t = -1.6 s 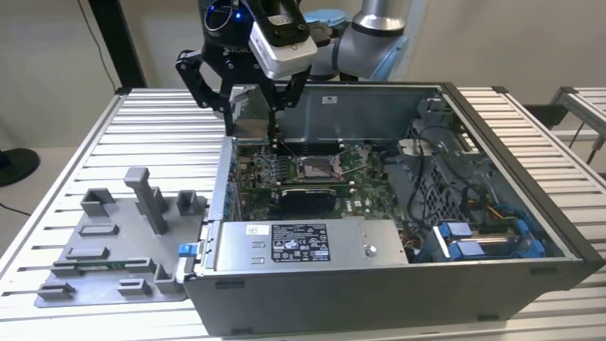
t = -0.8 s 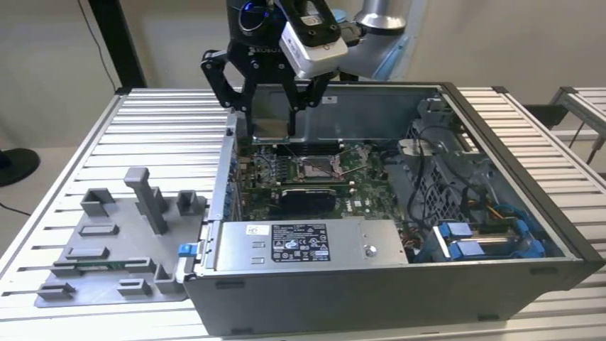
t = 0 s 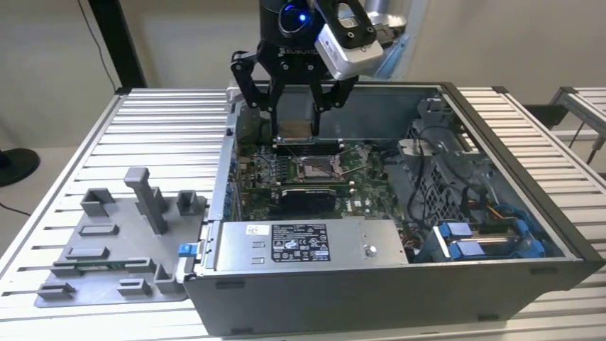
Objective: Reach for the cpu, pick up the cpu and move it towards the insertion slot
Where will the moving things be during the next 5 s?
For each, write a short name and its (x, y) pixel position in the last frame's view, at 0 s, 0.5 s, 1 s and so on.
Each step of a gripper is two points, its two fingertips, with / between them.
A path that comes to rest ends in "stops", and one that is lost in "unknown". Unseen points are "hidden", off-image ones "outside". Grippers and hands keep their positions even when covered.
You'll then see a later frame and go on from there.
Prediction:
square CPU chip: (294, 131) (307, 131) (319, 131) (331, 132) (336, 132) (337, 132) (337, 131) (336, 130) (335, 127) (333, 124) (333, 120)
black two-finger gripper: (275, 134)/(315, 134) (287, 135)/(327, 135) (299, 135)/(339, 135) (311, 136)/(351, 136) (316, 136)/(356, 136) (317, 136)/(357, 136) (317, 136)/(357, 136) (317, 134)/(356, 134) (316, 131)/(355, 131) (315, 127)/(353, 127) (314, 124)/(352, 124)

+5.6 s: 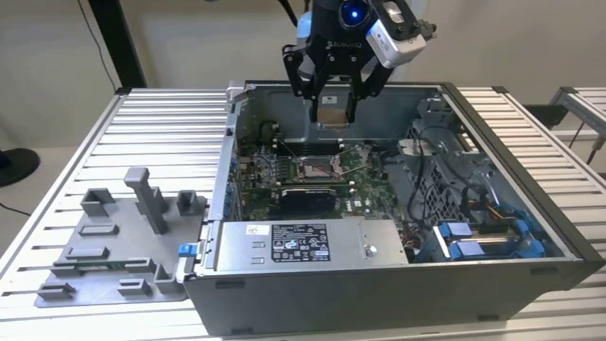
square CPU chip: (331, 117) (331, 114) (330, 112) (330, 110) (329, 107) (328, 105) (328, 102) (328, 100) stops
black two-finger gripper: (313, 120)/(350, 120) (313, 118)/(350, 118) (312, 115)/(349, 115) (312, 113)/(348, 113) (311, 110)/(347, 110) (311, 108)/(346, 108) (311, 105)/(345, 105) stops

